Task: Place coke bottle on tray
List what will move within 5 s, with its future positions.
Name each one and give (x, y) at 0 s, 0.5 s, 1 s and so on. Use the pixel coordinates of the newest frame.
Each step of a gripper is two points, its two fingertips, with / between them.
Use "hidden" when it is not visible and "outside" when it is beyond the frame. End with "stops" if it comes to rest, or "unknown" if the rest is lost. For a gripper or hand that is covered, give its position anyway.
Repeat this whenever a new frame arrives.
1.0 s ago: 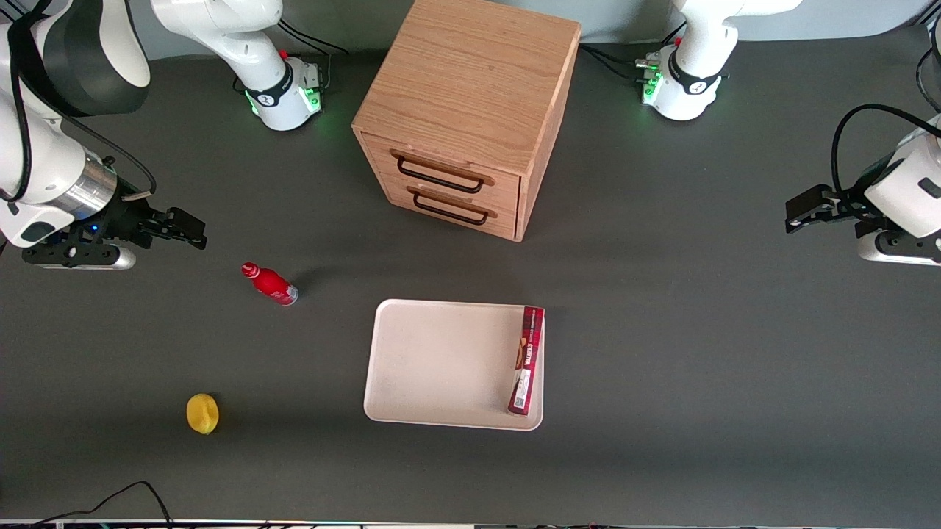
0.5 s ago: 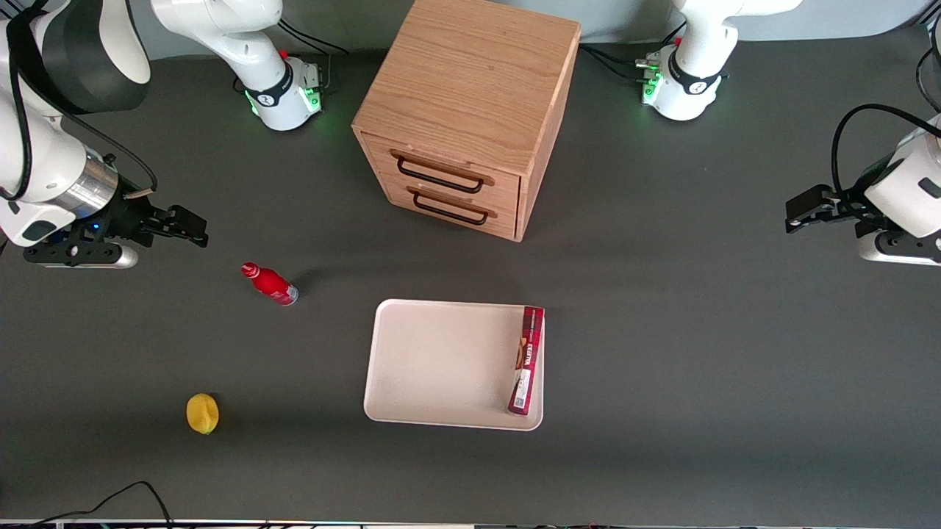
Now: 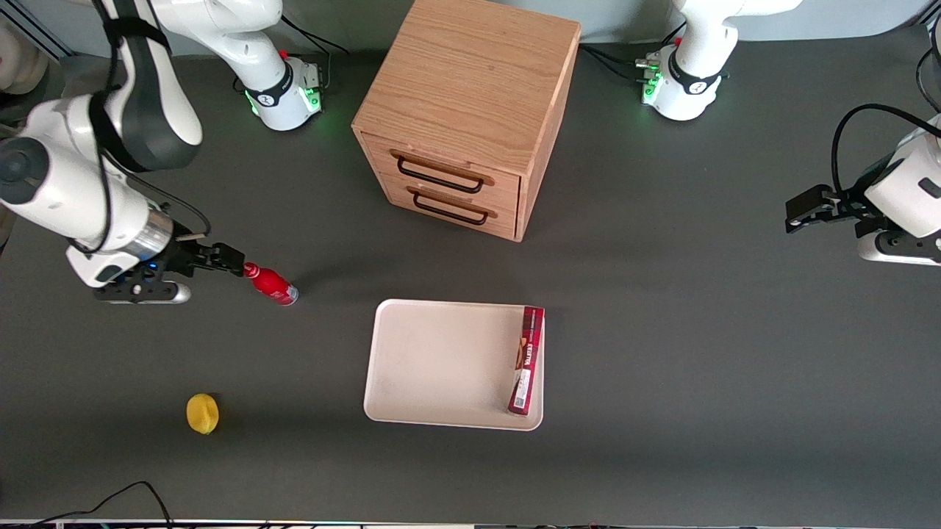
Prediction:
red coke bottle: (271, 284) (271, 284) (271, 284) (269, 282) (261, 280) (251, 290) (255, 306) (329, 350) (371, 379) (379, 387) (379, 386)
gripper: (196, 273)/(241, 272) (232, 279)/(273, 278) (241, 276)/(275, 275) (250, 277)/(263, 277) (226, 268)/(240, 268) (161, 247)/(179, 247) (225, 297)/(242, 300) (319, 336)/(335, 340) (354, 373)/(369, 377) (360, 378)/(374, 382) (345, 373)/(382, 385)

